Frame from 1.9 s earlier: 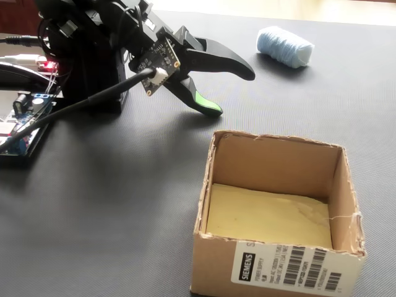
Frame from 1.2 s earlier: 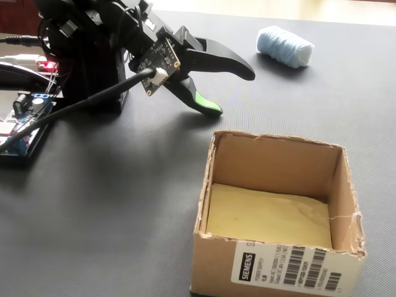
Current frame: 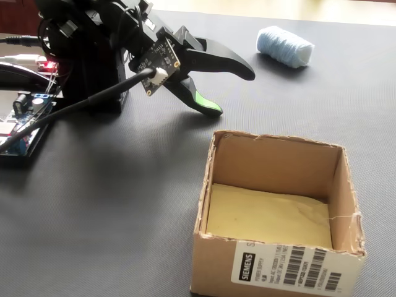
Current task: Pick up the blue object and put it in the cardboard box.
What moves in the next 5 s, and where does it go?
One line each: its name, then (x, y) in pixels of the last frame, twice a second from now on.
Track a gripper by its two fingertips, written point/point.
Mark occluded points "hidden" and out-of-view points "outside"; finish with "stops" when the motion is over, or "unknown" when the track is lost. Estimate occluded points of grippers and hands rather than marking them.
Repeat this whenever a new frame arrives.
black gripper with green pad: (220, 113)/(252, 78) (220, 113)/(252, 78) (220, 113)/(252, 78) (220, 109)/(252, 73) (221, 103)/(251, 67) (221, 98)/(250, 60) (224, 79)/(252, 40) (228, 58)/(255, 19) (239, 44)/(267, 6) (263, 44)/(295, 13) (267, 58)/(300, 34)

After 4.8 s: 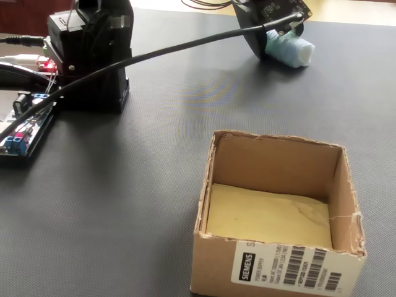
light blue spool of thread: (286, 47) (290, 44) (294, 41) (293, 36) (290, 29) (291, 47) (286, 100) (281, 183) (276, 237) stops
black gripper with green pad: (265, 59)/(299, 35) (271, 56)/(302, 32) (278, 52)/(306, 29) (279, 48)/(307, 23) (277, 44)/(307, 15) (274, 60)/(311, 31) (271, 114)/(308, 88) (274, 145)/(307, 118) (271, 139)/(300, 107) (257, 120)/(286, 83) (243, 101)/(272, 59)

